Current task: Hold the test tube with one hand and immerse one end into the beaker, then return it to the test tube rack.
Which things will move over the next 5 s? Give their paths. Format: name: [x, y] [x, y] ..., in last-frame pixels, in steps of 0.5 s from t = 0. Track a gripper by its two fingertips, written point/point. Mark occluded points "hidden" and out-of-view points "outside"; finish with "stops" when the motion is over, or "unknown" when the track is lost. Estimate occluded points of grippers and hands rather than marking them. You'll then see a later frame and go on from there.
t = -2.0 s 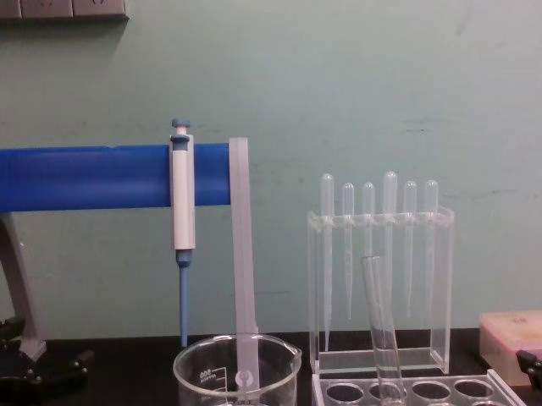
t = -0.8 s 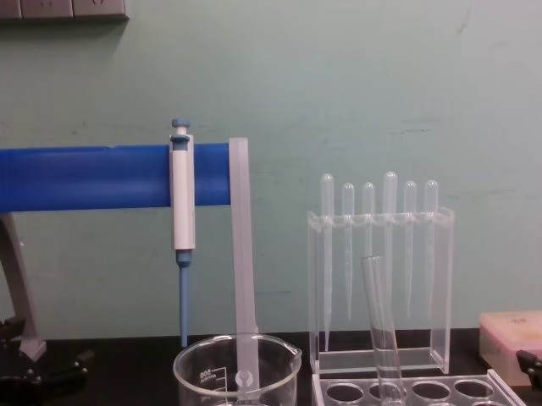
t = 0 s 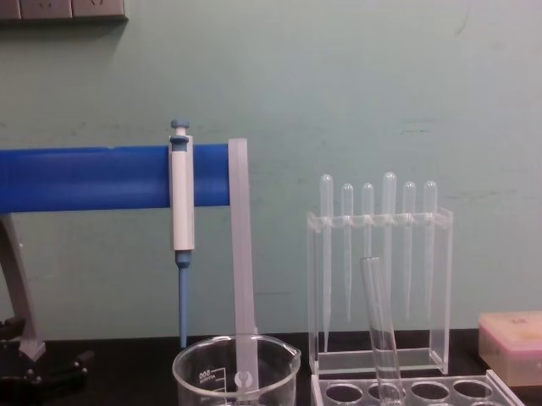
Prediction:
glass test tube: [386, 369] [386, 369] [386, 369] [386, 369] [386, 369] [393, 333] [401, 259] [407, 235] [407, 234] [389, 214] [329, 184]
robot's right gripper: outside [438, 316]/[496, 278] [366, 306]/[415, 288] [343, 309]/[389, 295] [356, 306]/[381, 297] [368, 291]/[381, 287] [383, 182]/[396, 177] [392, 165]/[405, 160] [390, 165]/[404, 160] [386, 157]/[399, 152] [315, 114]/[330, 111]

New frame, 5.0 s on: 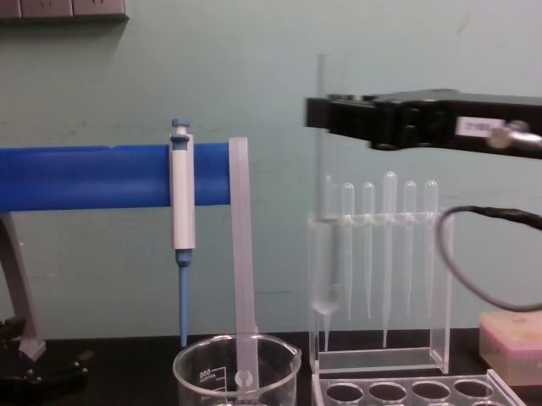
glass test tube: [329, 184] [259, 211] [237, 273] [242, 337] [241, 357] [242, 356] stops
robot's right gripper: [315, 114]/[330, 111] [227, 129]/[243, 125] [221, 204]/[237, 198] [225, 278]/[241, 270] [224, 302]/[240, 293] [225, 301]/[241, 291] stops

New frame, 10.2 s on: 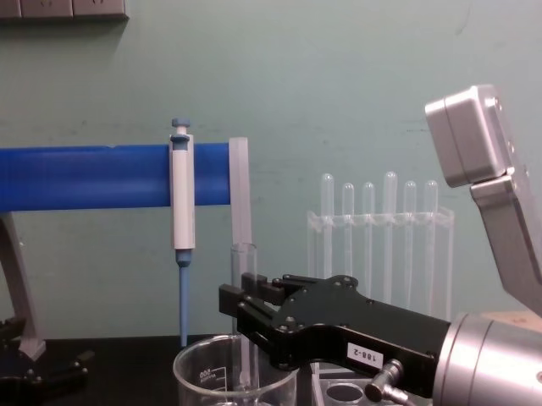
glass test tube: [246, 354] [246, 354] [246, 354] [246, 354] [246, 354] [246, 354] [246, 354] [246, 354] [246, 354] [247, 330] [248, 289]
robot's right gripper: [228, 298]/[244, 288] [228, 298]/[244, 288] [228, 298]/[244, 288] [228, 298]/[244, 288] [228, 298]/[244, 288] [228, 298]/[244, 288] [228, 298]/[244, 288] [228, 298]/[244, 288] [228, 298]/[244, 288] [228, 298]/[244, 288] [233, 222]/[249, 214]

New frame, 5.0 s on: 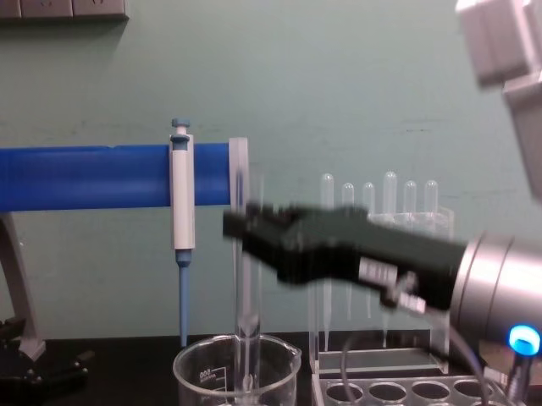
glass test tube: [248, 289] [297, 174] [407, 229] [400, 268] [397, 292] [397, 288] [399, 276] [402, 298] [402, 339] [403, 375] [407, 389]
robot's right gripper: [233, 222]/[249, 214] [295, 104]/[310, 101] [400, 161]/[414, 156] [389, 207]/[403, 201] [386, 234]/[400, 228] [388, 240]/[402, 233] [388, 218]/[402, 211] [394, 240]/[408, 233] [395, 292]/[409, 284] [383, 319]/[402, 306] [389, 246]/[438, 221]

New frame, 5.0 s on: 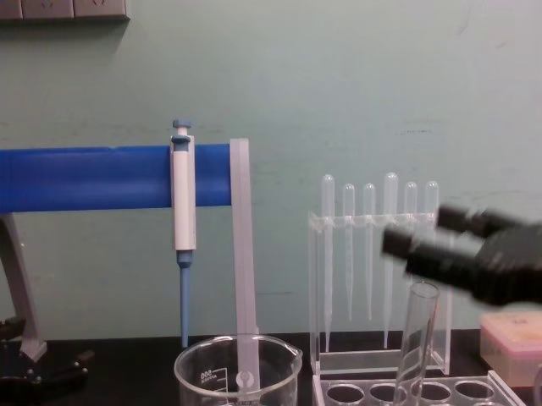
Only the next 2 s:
robot's right gripper: [389, 246]/[438, 221] [526, 230]/outside outside outside outside

